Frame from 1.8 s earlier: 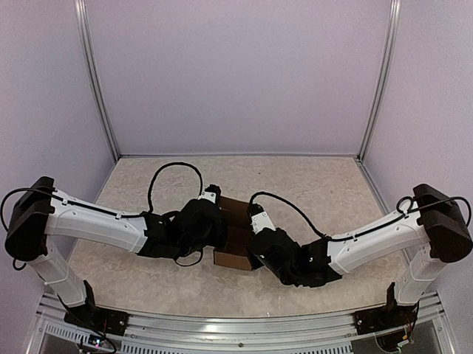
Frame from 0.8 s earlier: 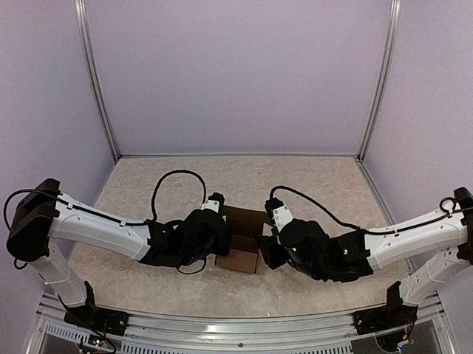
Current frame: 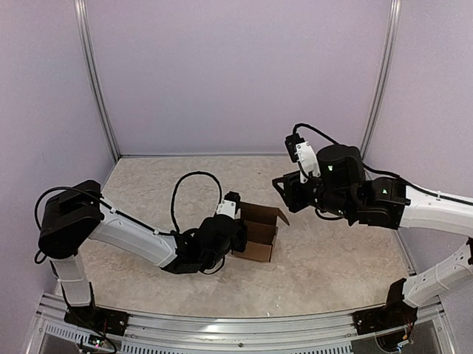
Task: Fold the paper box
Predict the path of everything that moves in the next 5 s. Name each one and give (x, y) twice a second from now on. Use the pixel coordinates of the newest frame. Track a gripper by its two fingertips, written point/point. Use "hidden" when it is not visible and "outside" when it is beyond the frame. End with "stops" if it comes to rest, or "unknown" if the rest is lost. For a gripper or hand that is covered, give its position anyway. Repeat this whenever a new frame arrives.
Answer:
brown cardboard box: (257, 232) (261, 232) (260, 232) (259, 238) (254, 243) (253, 248) (256, 250) stops
robot's left gripper: (241, 222)/(241, 222) (245, 220)/(245, 220) (237, 226)/(249, 229) (223, 226)/(240, 231) (203, 224)/(221, 230) (208, 203)/(227, 209) (232, 216)/(247, 223) (238, 221)/(254, 228) (237, 230)/(253, 235) (239, 234)/(254, 237) (243, 238)/(254, 240)
robot's right gripper: (274, 182)/(284, 178) (264, 190)/(264, 190) (258, 201)/(258, 201) (257, 218)/(257, 218) (254, 220)/(254, 220) (250, 229)/(250, 229) (254, 227)/(254, 227) (265, 223)/(276, 219) (278, 242)/(294, 241) (271, 244)/(285, 250) (268, 245)/(275, 250)

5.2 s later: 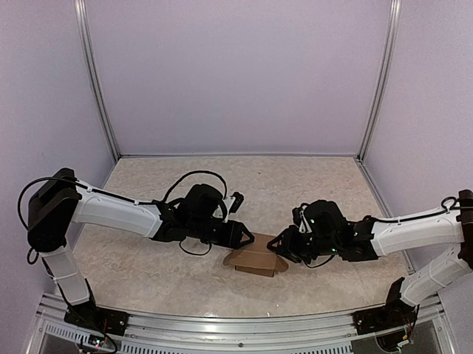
brown cardboard box: (256, 254) (258, 257) (264, 255) (275, 249) (276, 251) (277, 252) (276, 251) (276, 254) (276, 254) (276, 254) (273, 251)
robot's left gripper: (243, 239)/(254, 240) (244, 239)/(250, 240) (245, 240)/(247, 240) (249, 242)/(252, 242) (252, 241)/(254, 241) (252, 241)/(254, 241) (242, 238)/(248, 239) (203, 195)/(230, 207) (185, 188)/(212, 196) (209, 223)/(231, 228) (225, 242)/(243, 241)
robot's right gripper: (268, 245)/(274, 249) (270, 251)/(273, 252) (273, 245)/(275, 245) (273, 234)/(282, 235) (280, 227)/(288, 227) (282, 236)/(283, 236) (279, 238)/(280, 238) (282, 226)/(298, 225) (294, 236)/(318, 235) (292, 241)/(301, 242) (289, 239)/(291, 239)

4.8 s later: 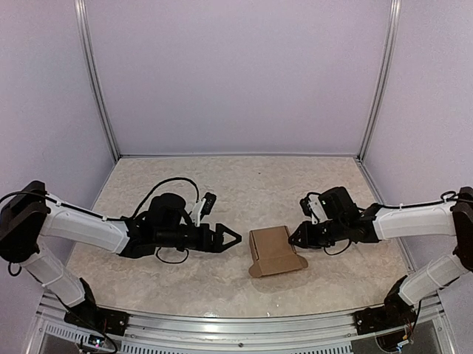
brown cardboard box: (275, 251) (271, 251) (270, 249) (266, 250) (261, 251) (261, 249) (257, 250) (248, 246) (234, 236) (226, 232) (220, 235)
robot's left gripper: (222, 237)/(240, 238) (225, 246)/(244, 240) (236, 245)/(249, 233) (238, 250)/(251, 234) (241, 249)/(252, 232) (242, 247)/(250, 235) (239, 247)/(246, 236) (228, 244)/(232, 232) (216, 236)/(214, 222) (211, 234)/(207, 218) (205, 230)/(196, 213)
robot's right gripper: (290, 240)/(294, 240) (288, 240)/(288, 240) (286, 240)/(287, 240) (283, 241)/(283, 241) (278, 241)/(278, 241) (277, 241)/(277, 241) (272, 234)/(283, 234) (266, 213)/(288, 204) (267, 207)/(283, 178) (268, 239)/(272, 194) (253, 250)/(262, 211)

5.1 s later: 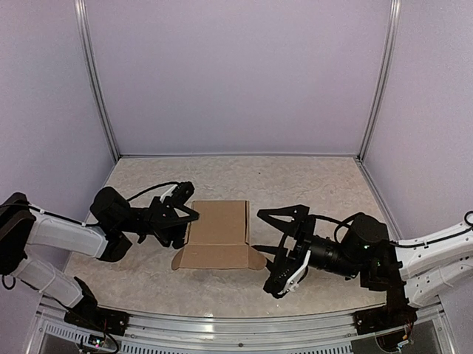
brown cardboard box: (218, 236) (218, 243) (217, 248) (217, 249) (221, 245) (229, 242) (239, 234) (236, 235) (232, 247) (231, 244) (231, 244)
robot's left gripper: (206, 233)/(197, 217) (208, 238)/(198, 221) (208, 242)/(198, 226) (208, 243)/(199, 226) (208, 243)/(195, 222) (199, 225)/(182, 211) (177, 216)/(180, 215) (182, 210)/(191, 216) (191, 221)/(203, 226) (204, 229)/(208, 231) (201, 229)/(204, 231)
robot's right gripper: (251, 249)/(259, 214) (246, 254)/(249, 229) (243, 249)/(242, 230) (242, 248)/(242, 233) (245, 250)/(245, 231) (254, 250)/(255, 228) (262, 252)/(266, 226) (256, 262)/(258, 240) (251, 268)/(252, 248) (249, 265)/(250, 245) (248, 265)/(251, 246)

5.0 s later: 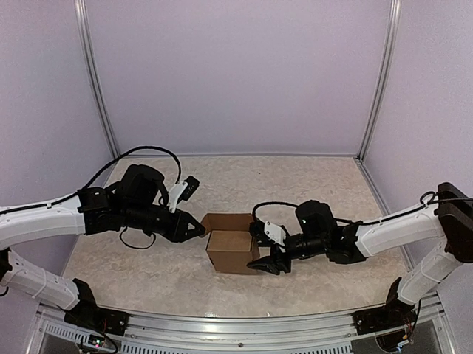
robot's left gripper: (201, 229)/(204, 231) (206, 233)/(207, 233) (203, 232)/(206, 233) (202, 229)/(205, 231) (203, 233)/(206, 234) (205, 235)/(205, 236) (206, 235)/(207, 235) (208, 234)/(208, 234) (212, 234)/(212, 235) (212, 235)/(213, 236) (212, 241)/(213, 242)

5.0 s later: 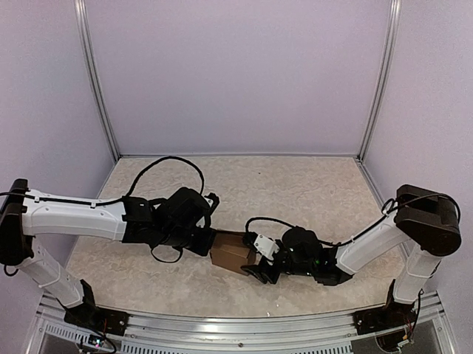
brown cardboard box: (233, 251) (238, 254) (239, 253) (243, 251) (244, 249) (246, 247) (247, 245) (248, 243) stops
robot's left gripper: (212, 241)/(213, 242) (216, 243)/(216, 244) (218, 243)/(219, 243) (220, 240)/(221, 240) (222, 239)/(222, 239) stops
robot's right gripper: (242, 267)/(252, 249) (242, 257)/(259, 230) (256, 242)/(276, 216) (267, 247)/(280, 230) (269, 247)/(276, 238) (271, 238)/(271, 238) (267, 235)/(267, 235) (259, 231)/(259, 231) (259, 227)/(260, 227) (255, 223)/(255, 223) (252, 222)/(253, 222)

